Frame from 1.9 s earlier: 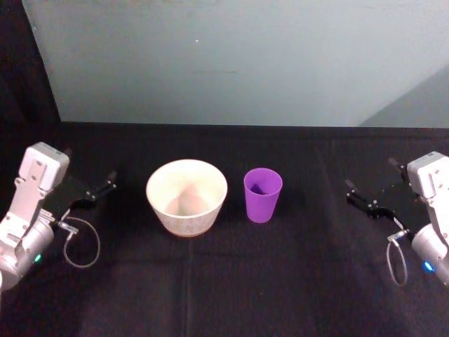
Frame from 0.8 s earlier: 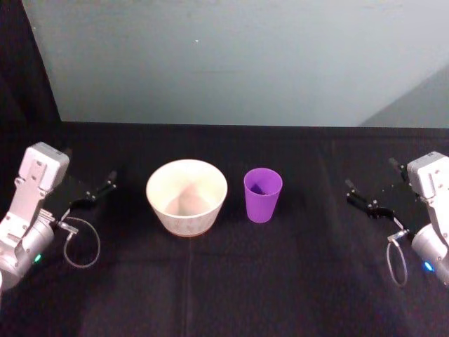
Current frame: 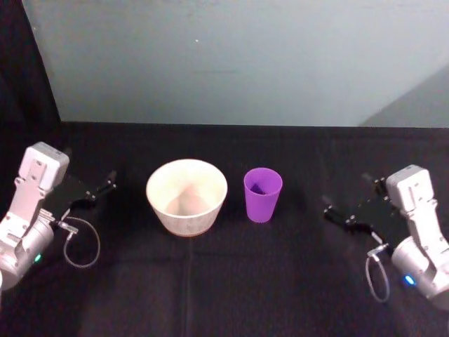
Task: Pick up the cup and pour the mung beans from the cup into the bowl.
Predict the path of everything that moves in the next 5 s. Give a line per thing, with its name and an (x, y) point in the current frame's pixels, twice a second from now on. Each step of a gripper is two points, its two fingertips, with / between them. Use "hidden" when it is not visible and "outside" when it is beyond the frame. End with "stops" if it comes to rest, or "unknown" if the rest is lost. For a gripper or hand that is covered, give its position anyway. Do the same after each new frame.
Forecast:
purple plastic cup: (262, 194) (262, 194) (262, 194) (261, 193) (260, 191) (266, 179) (276, 158) (279, 148) (279, 147) (279, 147) (267, 138)
robot's right gripper: (327, 196)/(365, 174) (283, 212)/(318, 188) (258, 205)/(291, 181) (242, 197)/(274, 175) (237, 194)/(268, 175) (249, 178)/(274, 163) (258, 155)/(284, 141) (259, 143)/(286, 129) (259, 144)/(286, 130) (259, 144)/(286, 131) (246, 138)/(273, 120)

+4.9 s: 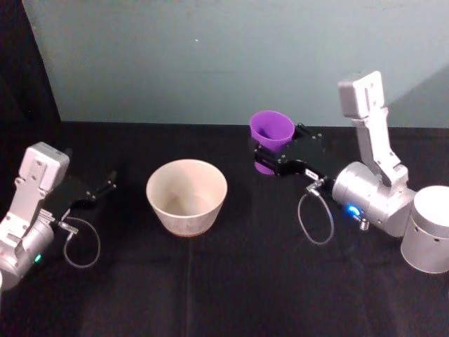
purple plastic cup: (271, 141) (250, 127) (237, 132) (227, 137) (226, 141) (227, 144) (226, 146) stops
robot's right gripper: (250, 140)/(277, 123) (232, 135)/(257, 110) (220, 139)/(241, 109) (214, 148)/(229, 115) (212, 159)/(223, 124) (212, 161)/(218, 126) (211, 163)/(213, 128) (211, 163)/(211, 129) (211, 164)/(209, 131) stops

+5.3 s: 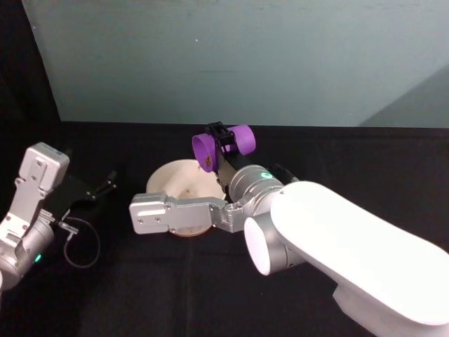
mung beans: (216, 159) (213, 161) (209, 166) (204, 172) (199, 180) (194, 188) (191, 194) (189, 198) (188, 201) stops
robot's right gripper: (212, 164)/(207, 131) (213, 164)/(206, 131) (213, 164)/(206, 131) (212, 163)/(204, 131) (212, 163)/(203, 131) (212, 162)/(203, 131) (212, 161)/(202, 130) (212, 161)/(202, 130) (212, 159)/(201, 128) (211, 159)/(199, 128) (211, 158)/(197, 129)

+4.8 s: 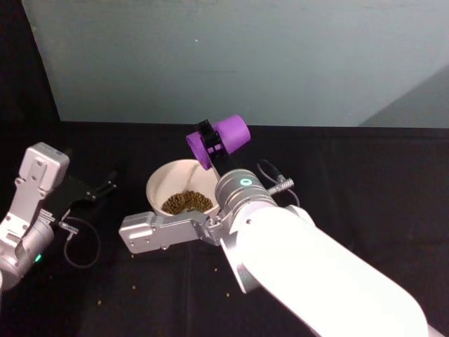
purple plastic cup: (217, 141) (223, 142) (228, 142) (243, 144) (259, 142) (267, 136) (268, 135) (268, 137) (268, 141) (269, 145) (266, 153)
robot's right gripper: (212, 158)/(199, 128) (211, 159)/(195, 130) (215, 159)/(202, 130) (235, 159)/(239, 126) (241, 151)/(262, 124) (253, 136)/(281, 115) (252, 136)/(280, 115) (251, 137)/(279, 115) (244, 145)/(272, 124) (252, 146)/(280, 131) (247, 146)/(274, 133)

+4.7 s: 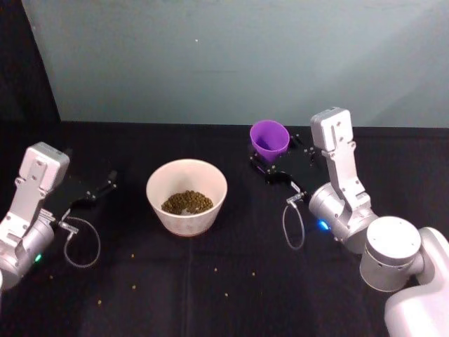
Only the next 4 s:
purple plastic cup: (269, 146) (263, 157) (256, 168) (253, 176) stops
robot's right gripper: (251, 145)/(279, 131) (243, 150)/(269, 139) (237, 164)/(263, 155) (233, 171)/(263, 160) (234, 143)/(273, 129) (266, 110)/(308, 98) (292, 126)/(333, 112) (294, 152)/(333, 137) (294, 153)/(333, 138)

